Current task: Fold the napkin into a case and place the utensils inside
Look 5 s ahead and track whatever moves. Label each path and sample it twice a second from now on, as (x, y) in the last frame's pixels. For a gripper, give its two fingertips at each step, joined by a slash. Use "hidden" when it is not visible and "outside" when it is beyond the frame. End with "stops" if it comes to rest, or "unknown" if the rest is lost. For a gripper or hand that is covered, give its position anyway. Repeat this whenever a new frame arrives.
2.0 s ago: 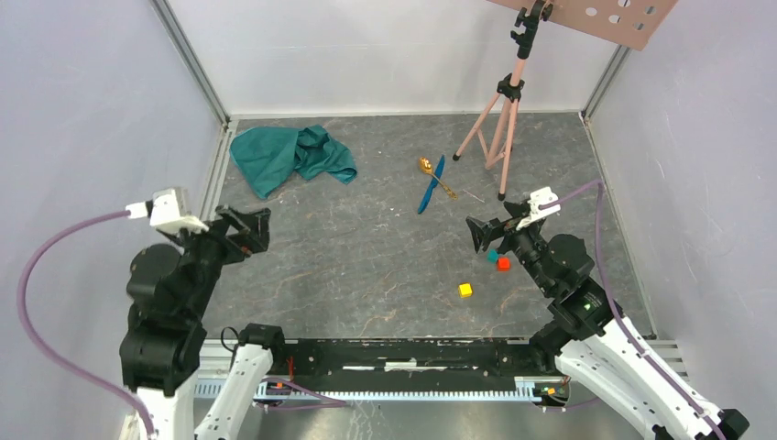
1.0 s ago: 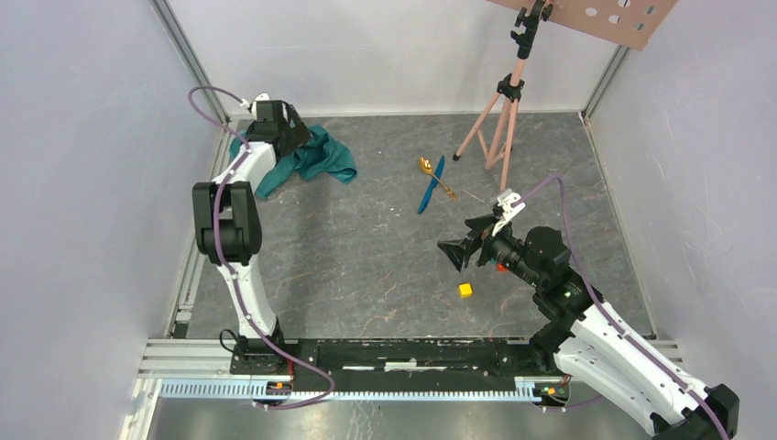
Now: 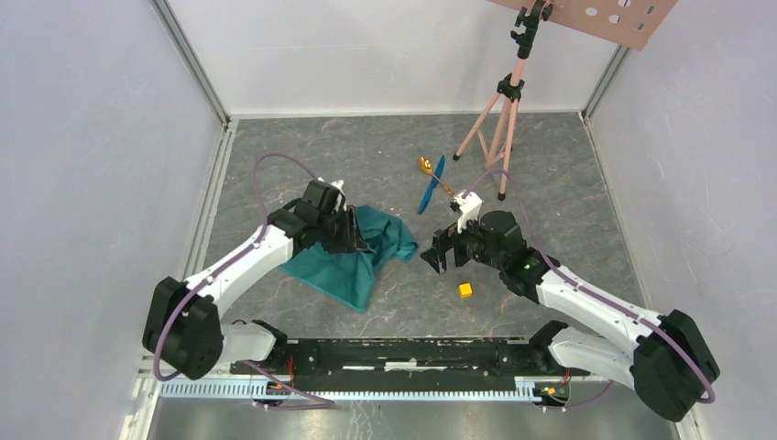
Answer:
teal cloth napkin: (350, 255) (352, 267) (356, 271) (357, 281) (358, 281) (362, 280) (361, 276) (355, 263) (357, 273) (357, 273) (353, 261)
robot's left gripper: (352, 248)/(365, 245) (319, 255)/(346, 239) (310, 288)/(325, 267) (294, 251)/(318, 232) (283, 278)/(305, 258) (297, 271)/(301, 267) (297, 248)/(297, 248) (296, 223)/(296, 223) (304, 242)/(304, 242) stops
robot's right gripper: (422, 254)/(445, 237) (380, 224)/(401, 212) (392, 269)/(399, 265) (386, 266)/(406, 250) (372, 230)/(392, 217) (381, 233)/(396, 224) (385, 230)/(385, 230) (387, 237)/(387, 237) (378, 255)/(393, 242) (374, 244)/(392, 232) (380, 234)/(380, 234)

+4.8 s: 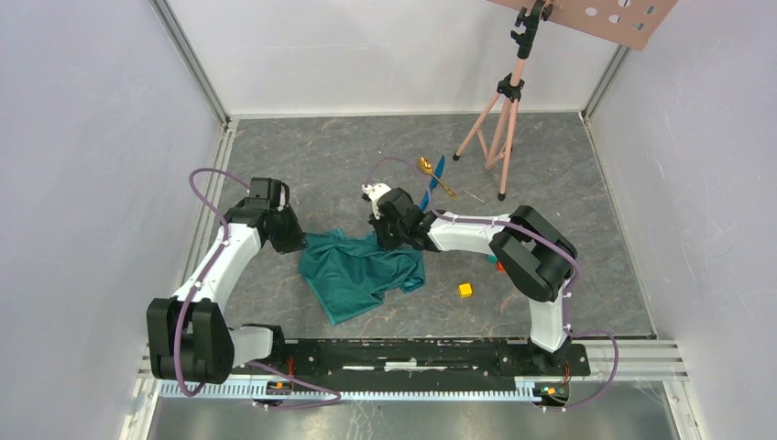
teal cloth napkin: (358, 273) (344, 235) (347, 242) (350, 250) (353, 238) (353, 228) (351, 228) (348, 229) stops
robot's left gripper: (307, 244)/(307, 244) (288, 197)/(288, 197) (241, 175)/(241, 175) (248, 162)/(248, 162) (280, 172)/(280, 172) (257, 147)/(263, 142) (283, 207)/(308, 188) (320, 256)/(344, 239) (271, 279)/(293, 254) (302, 247)/(323, 226) (325, 251)/(348, 236)
robot's right gripper: (380, 240)/(380, 240) (378, 193)/(378, 193) (380, 171)/(380, 171) (375, 159)/(375, 159) (367, 149)/(367, 149) (348, 126)/(360, 122) (370, 169)/(394, 159) (391, 240)/(410, 229) (361, 279)/(378, 264) (397, 190)/(418, 185) (389, 193)/(400, 188)

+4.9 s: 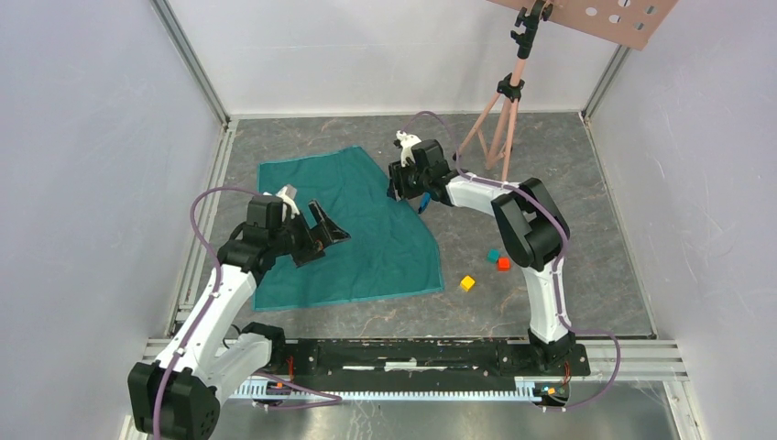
robot's left gripper: (325, 251)/(348, 235) (325, 251)/(348, 236) (305, 249)/(330, 232) (304, 250)/(329, 233) (307, 254)/(332, 236) (307, 256)/(332, 238) (307, 256)/(333, 239) (309, 257)/(334, 239) (308, 276)/(331, 255) (309, 238)/(332, 217) (306, 257)/(329, 236)
robot's right gripper: (389, 193)/(401, 188) (393, 190)/(393, 190) (343, 245)/(350, 238) (368, 215)/(383, 207) (354, 194)/(368, 189) (344, 197)/(356, 192) (351, 192)/(351, 192) (368, 155)/(369, 155) (398, 141)/(400, 141) (397, 155)/(416, 149) (398, 211)/(415, 204)

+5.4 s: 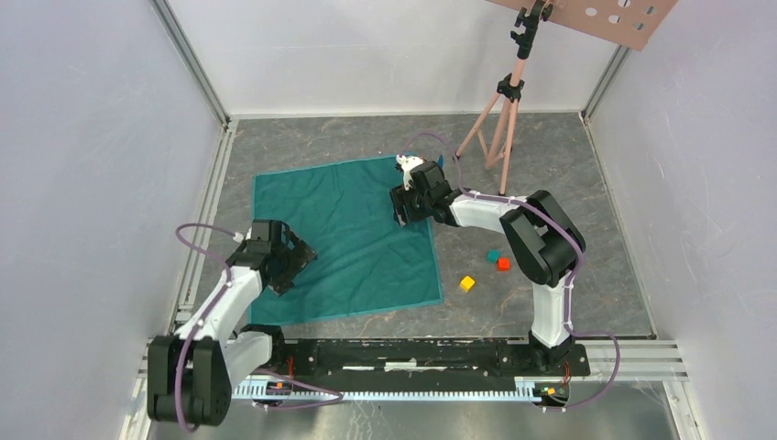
teal cloth napkin: (346, 239) (346, 239) (346, 239) (346, 239) (343, 238) (338, 237) (335, 236) (335, 236) (335, 235) (342, 220) (345, 215)
robot's left gripper: (293, 281)/(314, 257) (295, 252)/(317, 230) (300, 236)/(322, 215) (293, 240)/(314, 218) (274, 236)/(292, 211) (291, 234)/(307, 209) (320, 230)/(340, 211) (313, 234)/(335, 215) (308, 237)/(329, 217) (321, 219)/(337, 198) (315, 219)/(336, 199)
robot's right gripper: (397, 217)/(414, 209) (395, 222)/(414, 211) (394, 215)/(414, 204) (384, 205)/(403, 195) (367, 197)/(385, 188) (388, 197)/(410, 189) (405, 206)/(429, 199) (405, 213)/(429, 205) (379, 202)/(402, 194) (387, 189)/(410, 181) (392, 192)/(416, 180)

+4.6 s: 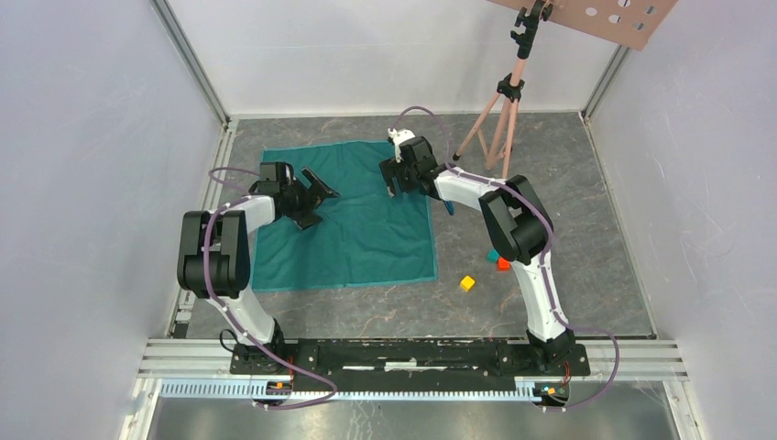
robot's left gripper: (322, 218)/(339, 196) (305, 209)/(328, 191) (289, 224)/(318, 213) (277, 230)/(306, 218) (275, 230)/(305, 218) (274, 230)/(304, 218) (273, 230)/(303, 218) (273, 230)/(303, 218) (278, 233)/(307, 219) (291, 242)/(314, 221) (287, 261)/(310, 239)
robot's right gripper: (390, 187)/(414, 177) (387, 199)/(412, 186) (418, 228)/(448, 220) (428, 269)/(451, 271) (418, 223)/(447, 223) (397, 181)/(424, 179) (405, 175)/(432, 175) (412, 156)/(436, 160) (402, 161)/(427, 160) (397, 159)/(419, 156) (393, 166)/(414, 162)

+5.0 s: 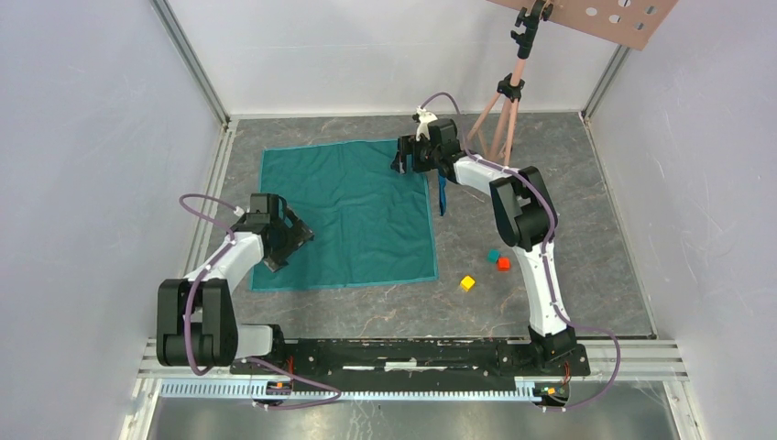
robot's left gripper: (287, 261)/(310, 239) (284, 273)/(305, 249) (283, 235)/(309, 217) (280, 231)/(309, 219) (279, 230)/(309, 219) (280, 230)/(309, 219) (280, 230)/(309, 219) (280, 230)/(309, 220) (270, 248)/(298, 229) (257, 304)/(272, 281) (255, 304)/(263, 289)
robot's right gripper: (394, 166)/(414, 162) (395, 160)/(418, 153) (392, 173)/(420, 162) (425, 250)/(457, 257) (425, 273)/(449, 278) (429, 271)/(445, 276) (430, 274)/(442, 278) (435, 276)/(435, 276) (435, 265)/(435, 265) (426, 266)/(426, 266) (427, 268)/(427, 268)

